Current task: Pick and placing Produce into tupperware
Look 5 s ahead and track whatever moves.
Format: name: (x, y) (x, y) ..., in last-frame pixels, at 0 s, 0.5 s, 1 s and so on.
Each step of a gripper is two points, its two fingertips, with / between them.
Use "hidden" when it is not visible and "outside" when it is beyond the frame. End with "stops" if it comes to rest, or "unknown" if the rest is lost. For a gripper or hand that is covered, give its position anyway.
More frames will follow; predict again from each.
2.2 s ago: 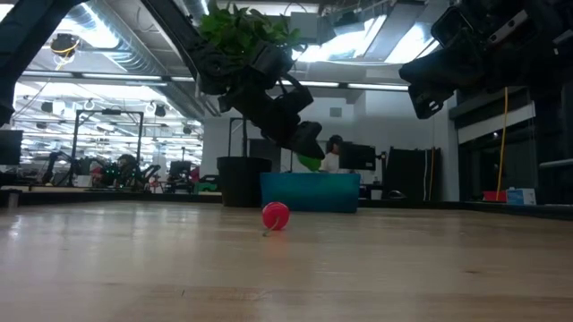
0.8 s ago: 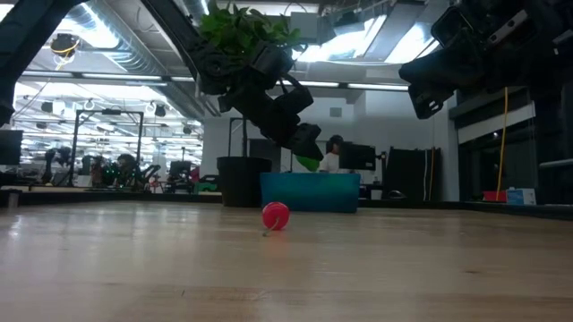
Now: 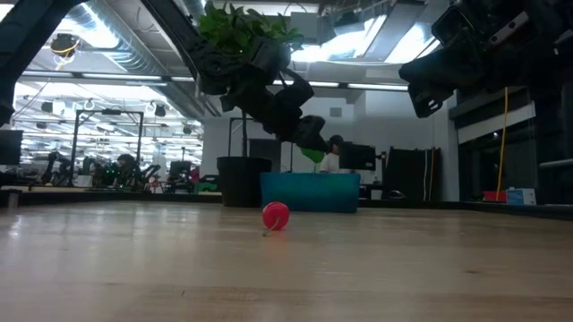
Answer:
green toy fruit: (312, 148) (304, 178) stops
robot's left gripper: (313, 145)/(326, 149) (307, 149)/(323, 153) (306, 152)/(323, 160) (341, 130)/(358, 139) (373, 109)/(389, 118) (332, 78)/(340, 71) (240, 76)/(226, 60) (210, 101)/(188, 87) (213, 106)/(195, 94) (213, 106)/(195, 94) (215, 109)/(199, 96)
robot's right gripper: (403, 69)/(400, 72) (403, 69)/(400, 72) (403, 69)/(400, 72) (403, 69)/(400, 72) (403, 69)/(400, 72) (406, 65)/(402, 69) (414, 52)/(411, 56) (415, 61)/(411, 65) (415, 61)/(411, 64) (415, 56)/(410, 59) (416, 61)/(410, 65)

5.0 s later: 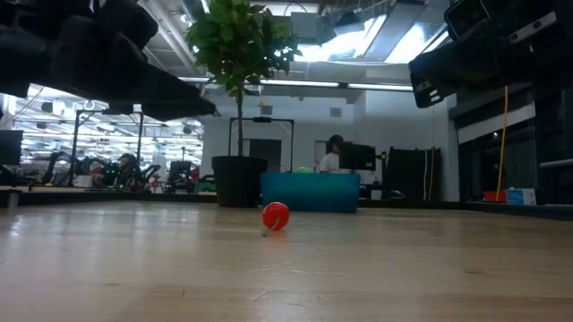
red cherry: (276, 216) (276, 216) (276, 216) (276, 216) (276, 216) (276, 216) (276, 216) (276, 216) (281, 216) (284, 211) (283, 171)
robot's left gripper: (215, 109)/(199, 96) (205, 122)/(187, 108) (191, 125)/(169, 104) (190, 125)/(169, 106) (188, 132)/(166, 115) (187, 137)/(164, 122) (184, 144)/(160, 131) stops
robot's right gripper: (416, 61)/(410, 65) (431, 50)/(398, 73) (426, 45)/(393, 70) (406, 49)/(377, 71) (376, 108)/(338, 127) (330, 148)/(285, 147) (310, 185)/(264, 172) (306, 231)/(258, 213) (301, 231)/(264, 218) (291, 228)/(269, 221) (289, 182)/(275, 181)

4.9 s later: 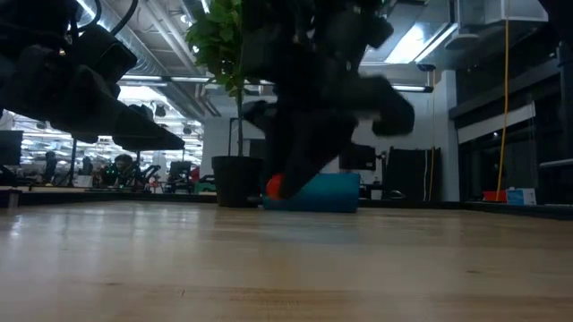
red cherry: (279, 187) (297, 107) (317, 120) (338, 140) (354, 126) (361, 88) (364, 58) (364, 62) (367, 94) (354, 106) (349, 110)
robot's left gripper: (183, 145)/(160, 133) (184, 144)/(159, 133) (185, 142)/(160, 131) (183, 146)/(158, 136) (186, 139)/(161, 129) (190, 131)/(166, 119) (195, 135)/(178, 123) stops
robot's right gripper: (283, 195)/(269, 192) (299, 110)/(291, 115) (317, 125)/(311, 128) (340, 160)/(335, 162) (344, 117)/(340, 122) (359, 88)/(356, 95) (357, 51)/(355, 58) (356, 54)/(354, 61) (358, 91)/(362, 95) (345, 106)/(350, 109) (340, 110)/(344, 114)

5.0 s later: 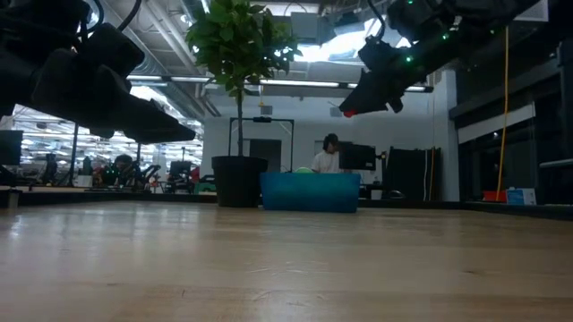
red cherry: (349, 110) (356, 108) (341, 150) hidden hidden hidden hidden hidden hidden hidden hidden
robot's left gripper: (195, 137)/(177, 127) (195, 135)/(177, 126) (195, 135)/(177, 126) (195, 136)/(177, 127) (195, 137)/(177, 128) (195, 137)/(177, 128) (200, 119)/(185, 109) (186, 105)/(171, 90) (169, 79)/(145, 56) (158, 82)/(132, 62) (150, 85)/(123, 65)
robot's right gripper: (340, 110)/(344, 114) (348, 108)/(350, 112) (333, 150)/(336, 152) (321, 167)/(324, 168) (329, 173)/(334, 174) (328, 172)/(334, 174) (329, 170)/(335, 172) (334, 114)/(337, 119) (368, 60)/(365, 69) (416, 22)/(403, 33) (455, 25)/(437, 38)

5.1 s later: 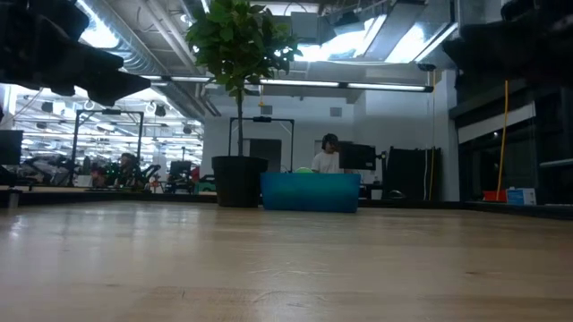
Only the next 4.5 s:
robot's left gripper: (149, 84)/(122, 65) (149, 83)/(121, 66) (152, 108)/(127, 97) (155, 116)/(134, 108) stops
robot's right gripper: (460, 31)/(441, 44) (475, 42)/(453, 53) (470, 61)/(449, 69) (461, 93)/(444, 103) (440, 95)/(431, 102) (437, 95)/(430, 102) (442, 97)/(434, 103) (449, 85)/(440, 93) stops

